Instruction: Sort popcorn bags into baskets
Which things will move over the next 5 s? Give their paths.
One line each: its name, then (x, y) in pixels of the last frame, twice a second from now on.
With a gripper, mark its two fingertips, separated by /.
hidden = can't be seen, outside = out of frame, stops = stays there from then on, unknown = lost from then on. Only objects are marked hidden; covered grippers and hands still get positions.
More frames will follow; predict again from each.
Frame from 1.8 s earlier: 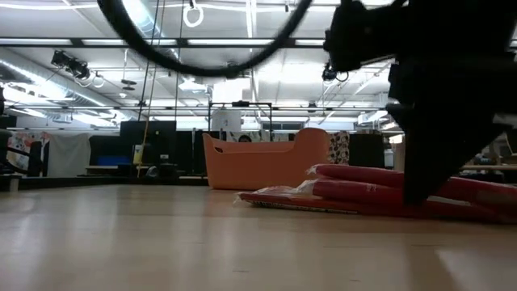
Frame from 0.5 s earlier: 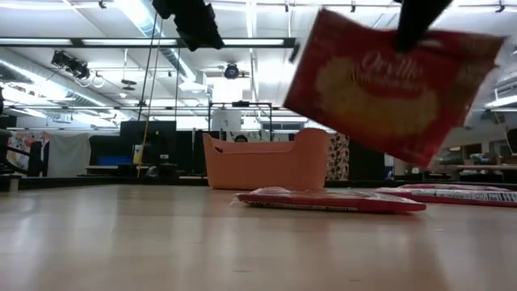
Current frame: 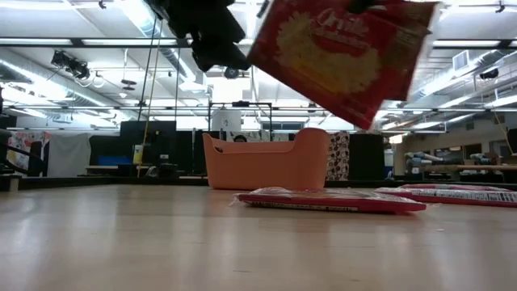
red popcorn bag: (334, 45) (301, 39) (288, 27) (268, 37) (242, 66) (238, 87) (246, 112) hidden hidden hidden hidden
red popcorn bag: (352, 44) (325, 42) (316, 37) (321, 38) (345, 46) (358, 47) (358, 43) (357, 42) (357, 42) (357, 42) hidden
robot's left gripper: (249, 66)/(244, 40) (263, 74)/(262, 50) (273, 22)/(272, 1) (252, 48)/(251, 45) (221, 52)/(220, 50) (233, 68)/(234, 66) (256, 107)/(258, 105) (256, 121)/(259, 118) (249, 115)/(260, 108) (262, 61)/(271, 56) (259, 5)/outside
robot's right gripper: (351, 17)/(351, 18) (324, 12)/(324, 12) outside (327, 5)/(327, 6) (353, 22)/(353, 23) (362, 15)/(362, 16) (361, 9)/(361, 10) (365, 7)/(364, 8) (362, 6)/(362, 7) (350, 11)/(350, 12) outside

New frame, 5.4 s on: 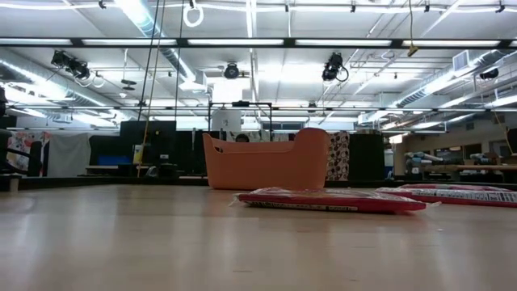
red popcorn bag: hidden hidden hidden hidden (289, 97) (283, 116) (273, 149) (269, 154) (267, 158) stops
red popcorn bag: (330, 200) (330, 200) (330, 200) (330, 200) (330, 200) (330, 200) (330, 200) (330, 200) (330, 200) (330, 200) (307, 200)
red popcorn bag: (455, 196) (455, 196) (455, 196) (455, 196) (455, 196) (455, 196) (455, 196) (455, 196) (455, 196) (455, 196) (432, 198)
robot's left gripper: outside outside outside outside (279, 63)/(279, 61) (266, 128)/(267, 126) (249, 134)/(261, 125) (245, 101)/(248, 94) (240, 32)/(236, 12) (215, 9)/outside (189, 14)/outside
robot's right gripper: outside outside outside outside outside outside outside (405, 49)/(404, 60) (437, 112)/(439, 121) (473, 182)/(476, 178) (442, 197)/(448, 193)

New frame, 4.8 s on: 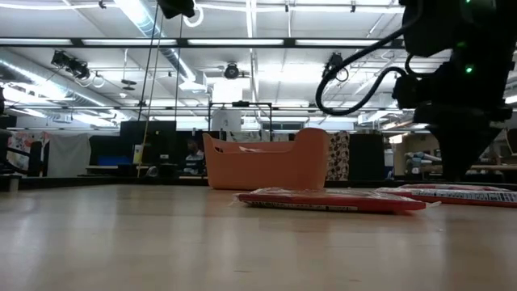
red popcorn bag: (330, 200) (272, 200) (218, 200) (218, 200) (218, 200) (238, 199) (222, 200) (233, 197) (253, 193) (267, 191) (275, 185)
red popcorn bag: (455, 196) (398, 201) (344, 205) (344, 205) (344, 205) (348, 205) (335, 206) (334, 206) (338, 206) stops
robot's left gripper: (191, 16)/outside (175, 18)/outside (168, 23)/outside (160, 124)/(141, 104) (175, 170)/(167, 156) (206, 194)/(207, 184) (227, 177)/(232, 163) (151, 197)/(141, 189) (211, 207)/(211, 200) (224, 199)/(229, 194) (232, 206)/(237, 201)
robot's right gripper: (452, 182)/(460, 177) (335, 170)/(343, 181) (348, 135)/(355, 150) (365, 165)/(379, 177) (347, 168)/(362, 187) (349, 170)/(363, 190) (324, 165)/(340, 190) (343, 178)/(360, 201) (332, 158)/(346, 187) (312, 137)/(328, 165) (280, 157)/(296, 190)

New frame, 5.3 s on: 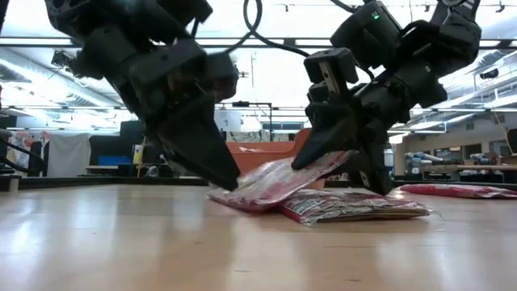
red popcorn bag: (279, 181) (279, 159) (278, 97) (278, 97) (273, 121) (270, 135) (266, 148) (265, 154) stops
robot's left gripper: (234, 190)/(237, 181) (219, 118)/(215, 98) (216, 49)/(215, 28) (225, 38)/(225, 16) (226, 41)/(228, 20) (229, 58)/(229, 42) (228, 76)/(228, 69) (234, 92)/(234, 86) (243, 78)/(243, 71) stops
robot's right gripper: (294, 166)/(301, 179) (302, 147)/(304, 150) (299, 85)/(300, 87) (296, 90)/(296, 91) (288, 121)/(288, 122) (289, 141)/(293, 145) (288, 100)/(294, 108) (328, 82)/(336, 88) (424, 143)/(435, 139) (433, 183)/(445, 177) (437, 198)/(448, 192)

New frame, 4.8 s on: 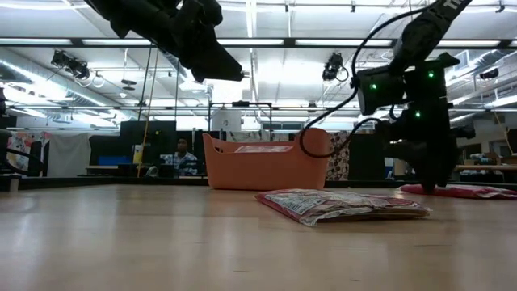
red popcorn bag: (342, 206) (342, 206) (342, 206) (342, 206) (342, 206) (342, 206) (339, 207) (335, 207) (330, 208) (325, 208) (316, 206)
red popcorn bag: (459, 191) (454, 189) (423, 186) (378, 193) (378, 193) (378, 193) (378, 194) (377, 195) (368, 195) (354, 195) (343, 194)
robot's left gripper: (242, 78)/(242, 71) (242, 79)/(242, 72) (239, 83)/(238, 76) (238, 75)/(233, 56) (238, 73)/(232, 57) (235, 100)/(227, 84) (270, 157)/(270, 139) (289, 167)/(301, 152) (278, 180)/(288, 163) (236, 211)/(238, 200) (243, 206)/(249, 203)
robot's right gripper: (431, 194)/(443, 188) (434, 196)/(438, 194) (400, 168)/(400, 168) (356, 121)/(356, 122) (379, 165)/(384, 172) (379, 178)/(389, 190) (382, 184)/(389, 197) (385, 158)/(387, 183) (377, 175)/(381, 185) (408, 154)/(391, 172) (364, 204)/(345, 194)

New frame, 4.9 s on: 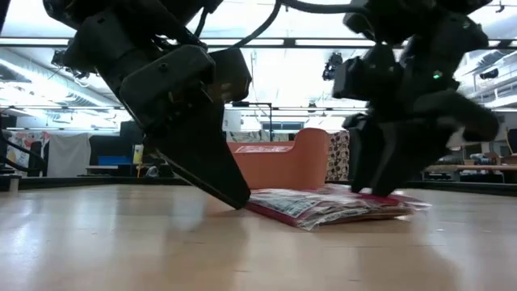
red popcorn bag: (321, 208) (296, 201) (271, 164) (294, 181) (318, 199) (323, 202) (323, 202) (321, 201) (315, 179) (305, 113) (273, 93)
robot's left gripper: (242, 207)/(247, 203) (242, 207)/(249, 203) (243, 207)/(250, 202) (250, 203)/(259, 196) (253, 200)/(260, 192) (272, 156)/(260, 170) (274, 184)/(255, 201) (276, 201)/(261, 216) (283, 181)/(280, 184) (277, 94)/(276, 95) (261, 93)/(261, 93)
robot's right gripper: (377, 199)/(357, 192) (326, 196)/(312, 185) (284, 135)/(276, 134) (291, 137)/(283, 138) (334, 139)/(323, 146) (348, 89)/(342, 100) (348, 83)/(345, 95) (345, 80)/(343, 93) (360, 79)/(355, 91) (365, 58)/(364, 68) (358, 58)/(362, 66)

